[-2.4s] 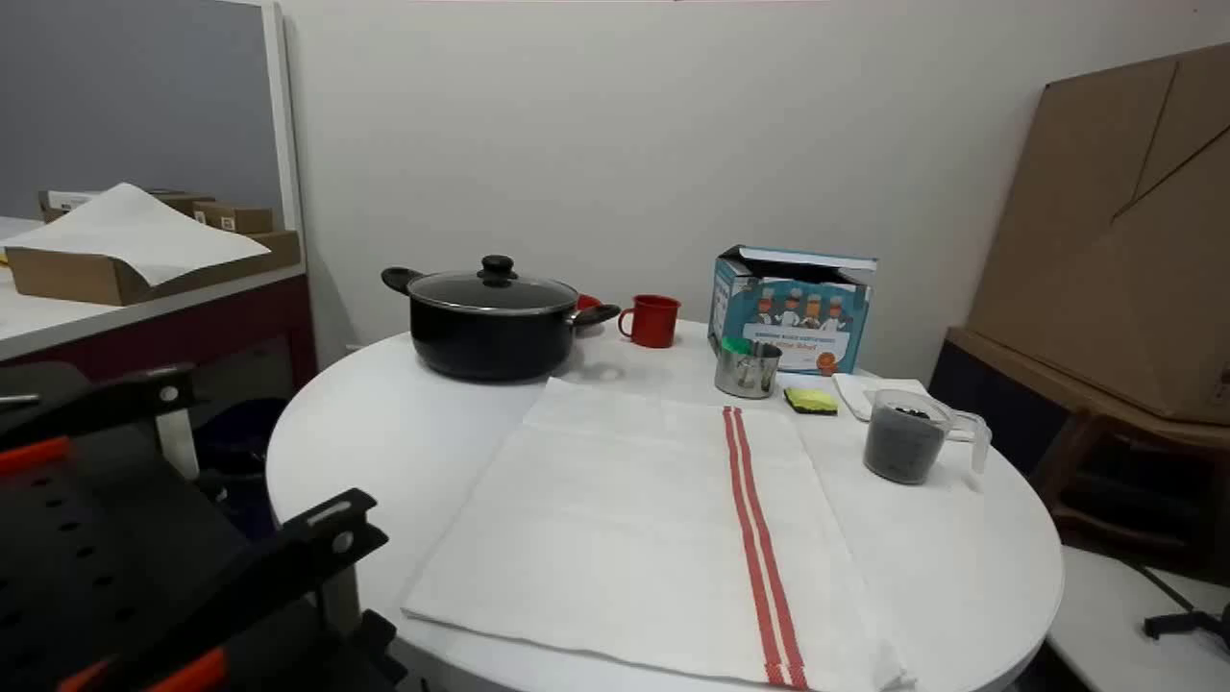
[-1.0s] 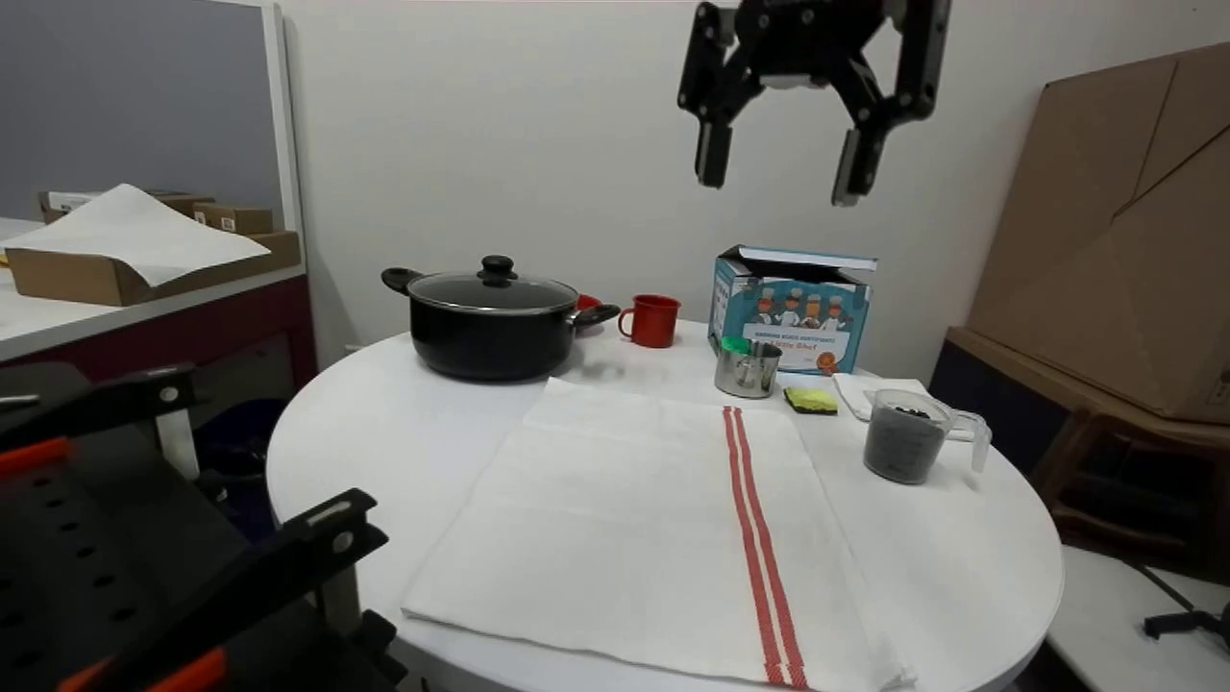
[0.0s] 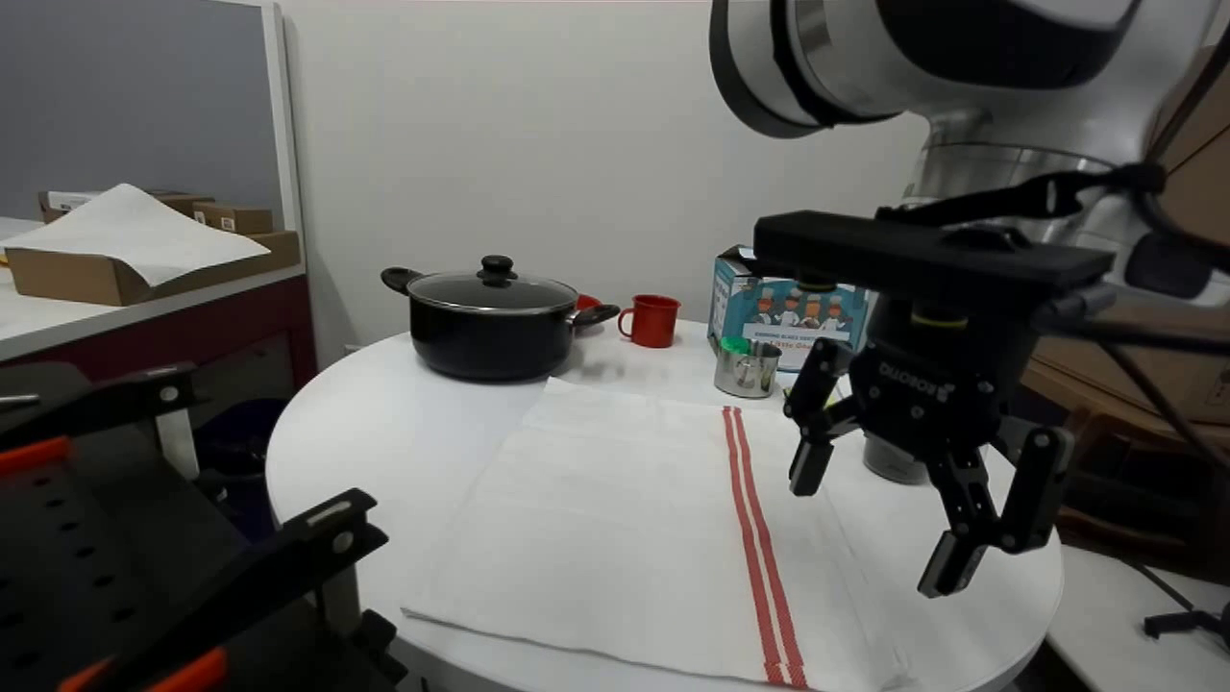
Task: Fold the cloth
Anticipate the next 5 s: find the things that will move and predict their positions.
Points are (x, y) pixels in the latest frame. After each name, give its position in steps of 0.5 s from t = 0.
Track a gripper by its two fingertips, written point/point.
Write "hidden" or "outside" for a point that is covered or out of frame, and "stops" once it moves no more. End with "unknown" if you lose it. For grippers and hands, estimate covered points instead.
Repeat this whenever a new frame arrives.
white cloth with red stripes: (657, 538) (657, 538) (657, 538) (658, 538) (658, 538) (653, 535) (647, 531) (647, 520) (649, 506) (661, 494) (680, 484)
gripper: (929, 593)/(806, 502) (992, 686)/(856, 575) outside/(847, 633) outside/(859, 621) (904, 690)/(880, 666) (905, 687)/(894, 675) (854, 611)/(846, 603) (830, 521)/(822, 514) (829, 471)/(823, 465) (820, 423)/(816, 418) (822, 395)/(819, 390)

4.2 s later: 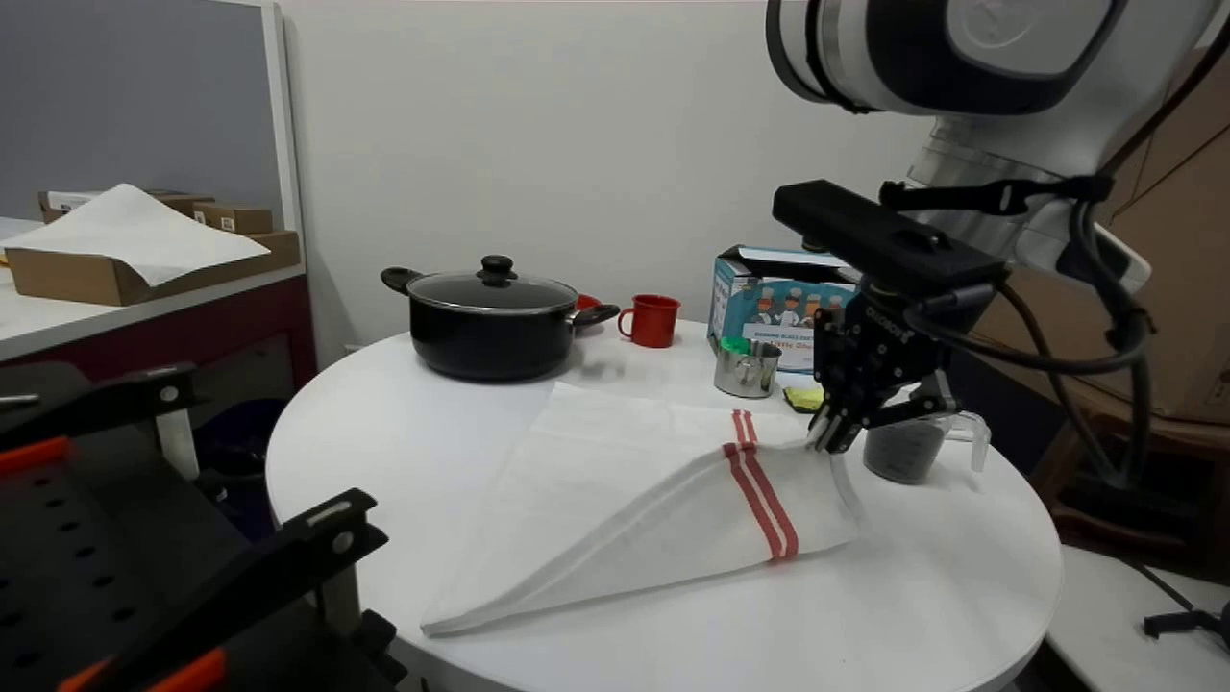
white cloth with red stripes: (650, 500) (669, 490) (688, 481) (702, 472) (714, 457) (711, 450) (712, 451) (716, 451) (716, 455) (707, 467) (707, 467)
gripper: (825, 455)/(820, 449) (820, 403)/(816, 398) (828, 405)/(825, 400) (854, 421)/(852, 417) (861, 373)/(859, 369) (836, 367)/(835, 363) (828, 387)/(827, 384) (815, 404)/(815, 401) (828, 385)/(828, 382) (839, 396)/(837, 371) (818, 395)/(801, 353)

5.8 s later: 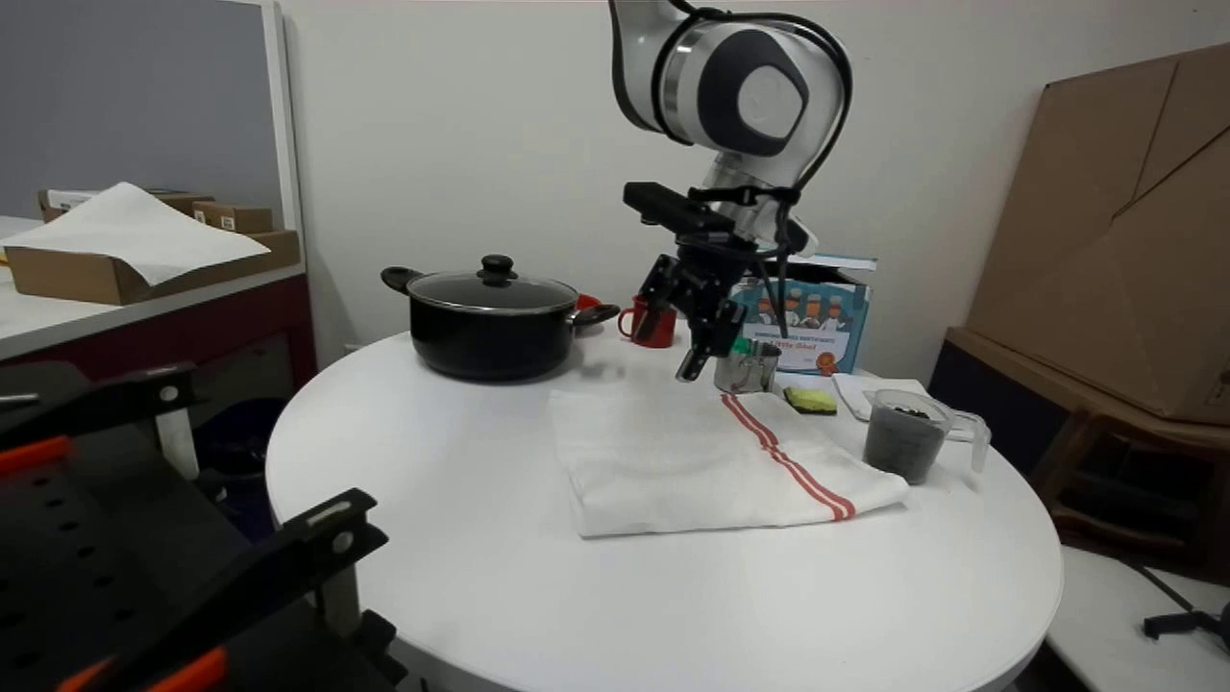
gripper: (684, 382)/(644, 345) (600, 391)/(541, 363) (576, 399)/(502, 383) (577, 379)/(502, 372) (572, 382)/(500, 378) (591, 382)/(525, 381) (599, 394)/(534, 394) (602, 394)/(541, 394) (592, 391)/(534, 390) (580, 393)/(540, 392) (559, 397)/(555, 397)

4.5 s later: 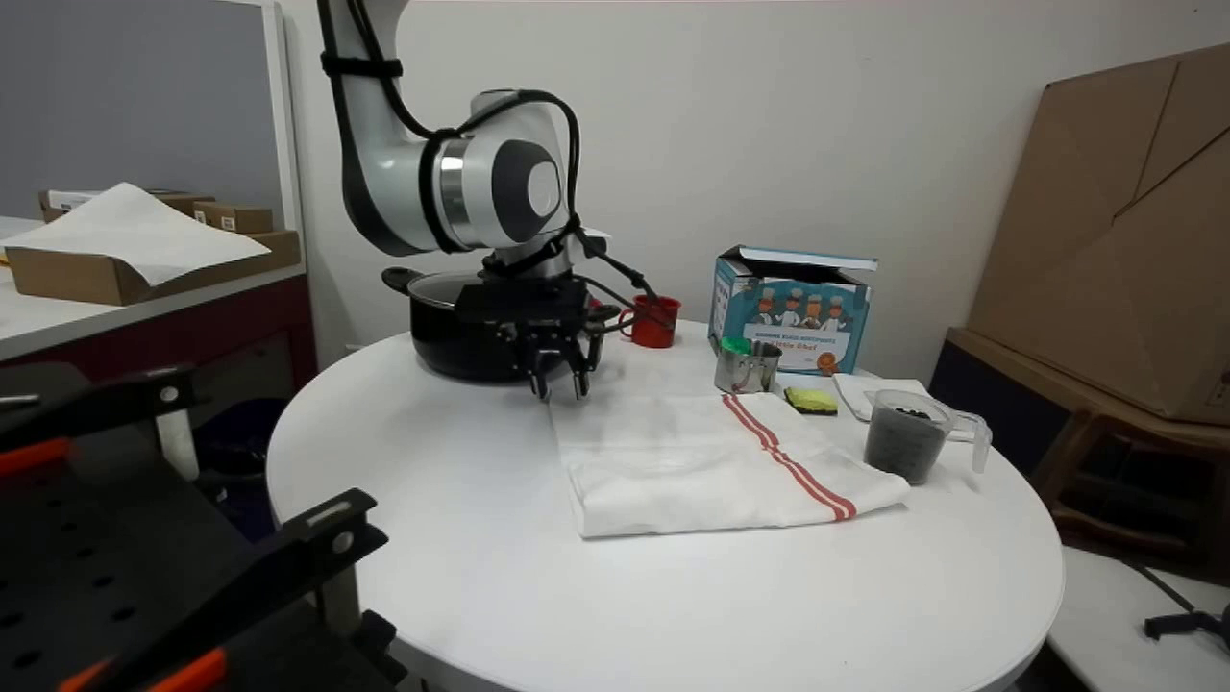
white cloth with red stripes: (707, 467) (707, 467) (704, 456) (700, 449) (697, 452) (694, 456) (694, 465) (690, 501) (683, 528) stops
gripper: (579, 393)/(541, 393) (559, 397)/(555, 397) (566, 372)/(560, 372) (583, 344)/(578, 343) (580, 332)/(575, 330) (599, 305)/(594, 302) (635, 341)/(629, 338) (613, 435)/(606, 430) (621, 622)/(579, 578) (633, 622)/(542, 539) (638, 603)/(544, 522)

